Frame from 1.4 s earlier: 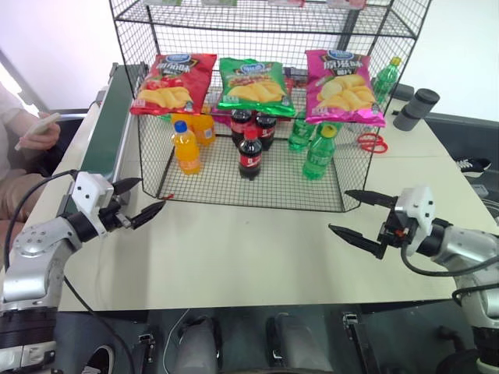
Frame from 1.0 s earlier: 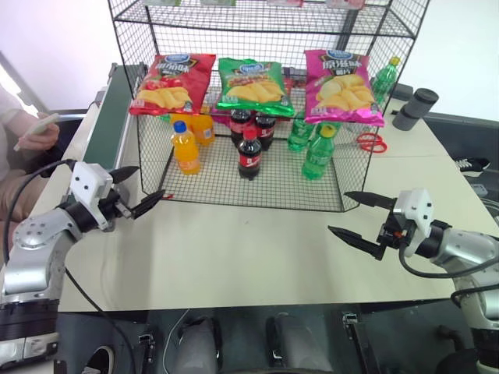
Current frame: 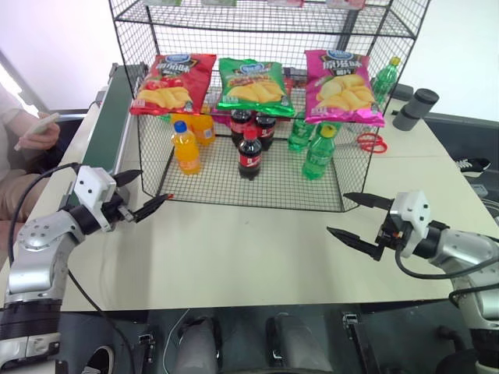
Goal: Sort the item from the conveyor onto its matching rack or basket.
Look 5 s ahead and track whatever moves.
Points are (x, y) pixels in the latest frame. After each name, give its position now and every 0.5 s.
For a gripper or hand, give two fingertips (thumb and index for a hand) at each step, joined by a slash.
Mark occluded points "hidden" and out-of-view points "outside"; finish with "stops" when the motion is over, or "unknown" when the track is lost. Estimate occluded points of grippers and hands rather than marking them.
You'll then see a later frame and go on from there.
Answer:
green chip bag: (254, 87) (255, 86) (256, 85) (226, 92) (94, 95) (37, 100) (90, 51) (129, 76) (125, 76) (126, 80) (121, 90)
left gripper: (143, 171)/(168, 194) (143, 172)/(168, 196) (143, 174)/(168, 198) (142, 173)/(168, 197) (141, 165)/(169, 189) (151, 164)/(176, 189) (153, 164)/(176, 189) (154, 171)/(177, 195) (154, 178)/(176, 202) (149, 186)/(172, 210) (142, 185)/(166, 207)
right gripper: (342, 195)/(326, 228) (341, 196)/(325, 229) (340, 197)/(324, 230) (339, 197)/(323, 230) (338, 195)/(323, 228) (336, 191)/(320, 224) (336, 192)/(320, 225) (336, 192)/(320, 225) (331, 189)/(317, 224) (328, 190)/(315, 224) (325, 187)/(311, 221)
hand on the left: outside outside outside (195, 76)/(208, 73) (61, 79)/(66, 72) (33, 65)/(58, 47) (59, 37)/(76, 28) (136, 83)/(145, 87) (133, 78)/(143, 84) (133, 87)/(143, 93) outside
hand on the right: (41, 114)/(26, 136) (42, 117)/(34, 136) (44, 121)/(42, 136) (45, 123)/(47, 136) outside (51, 122)/(45, 137) (48, 114)/(44, 136) (48, 119)/(42, 138) (48, 119)/(42, 136) (45, 118)/(37, 139) (42, 115)/(34, 138)

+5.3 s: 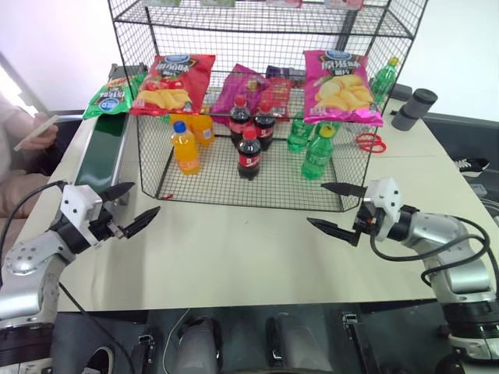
green chip bag: (118, 96) (112, 107) (107, 119) (101, 132) (97, 146) (94, 161) (89, 180) (86, 193) (85, 198) (89, 188) (128, 188)
left gripper: (135, 183)/(161, 206) (110, 189)/(136, 215) (85, 195)/(112, 223) (57, 201)/(85, 230) (43, 206)/(72, 234) (46, 205)/(74, 233) (53, 199)/(80, 227) (63, 202)/(83, 223) (77, 208)/(83, 214) (86, 198)/(89, 201) (123, 197)/(126, 198)
right gripper: (320, 185)/(306, 218) (300, 195)/(291, 231) (279, 205)/(276, 244) (267, 209)/(267, 250) (265, 205)/(264, 245) (263, 202)/(262, 242) (264, 201)/(262, 241) (266, 200)/(264, 240) (267, 199)/(265, 239) (269, 197)/(266, 236) (279, 201)/(281, 233)

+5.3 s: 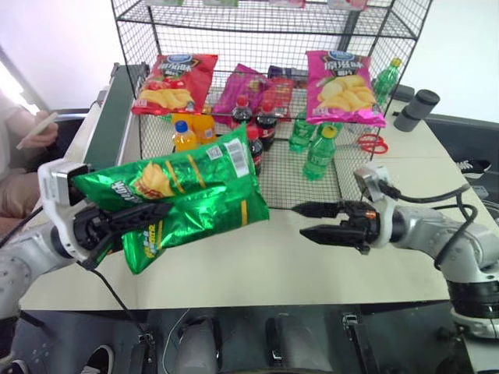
green chip bag: (181, 199) (192, 199) (200, 203) (210, 202) (218, 184) (234, 89) (246, 91) (255, 96) (264, 85) (265, 79) (257, 85)
left gripper: (169, 206)/(173, 206) (178, 206)/(182, 208) (186, 209)/(190, 211) (190, 208)/(196, 213) (176, 202)/(188, 220) (170, 195)/(177, 213) (174, 190)/(182, 208) (174, 179)/(189, 200) (173, 168)/(195, 191) (168, 154)/(198, 178) (161, 151)/(194, 174)
right gripper: (292, 208)/(299, 231) (278, 210)/(288, 231) (275, 215)/(281, 229) (276, 216)/(275, 219) (279, 200)/(277, 202) (290, 125)/(289, 127) (299, 108)/(298, 110) (304, 95)/(302, 98) (302, 82)/(301, 86) (292, 79)/(291, 83) (283, 102)/(281, 106)
hand on the right: (42, 112)/(30, 137) (42, 112)/(30, 137) (40, 112)/(29, 137) (40, 112)/(28, 137) (40, 112)/(28, 137) (42, 111)/(29, 136) (39, 112)/(27, 137) (36, 113)/(24, 139) (32, 115)/(20, 141) stops

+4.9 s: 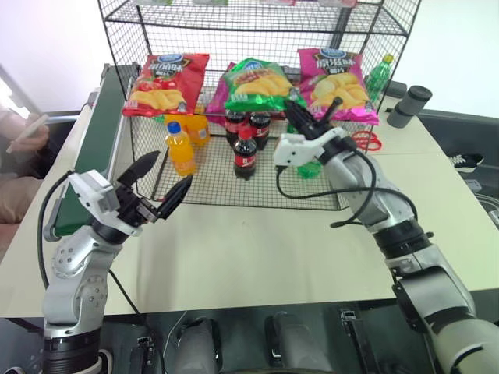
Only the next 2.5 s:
green chip bag: (260, 86) (247, 82) (246, 81) (249, 84) stops
left gripper: (160, 151)/(193, 175) (167, 150)/(200, 174) (167, 150)/(200, 173) (168, 151)/(200, 175) (157, 171)/(187, 192) (126, 187)/(151, 203)
right gripper: (285, 100)/(284, 104) (271, 109)/(270, 112) (271, 105)/(269, 109) (274, 93)/(254, 118) (318, 112)/(292, 134) (335, 194)/(320, 224)

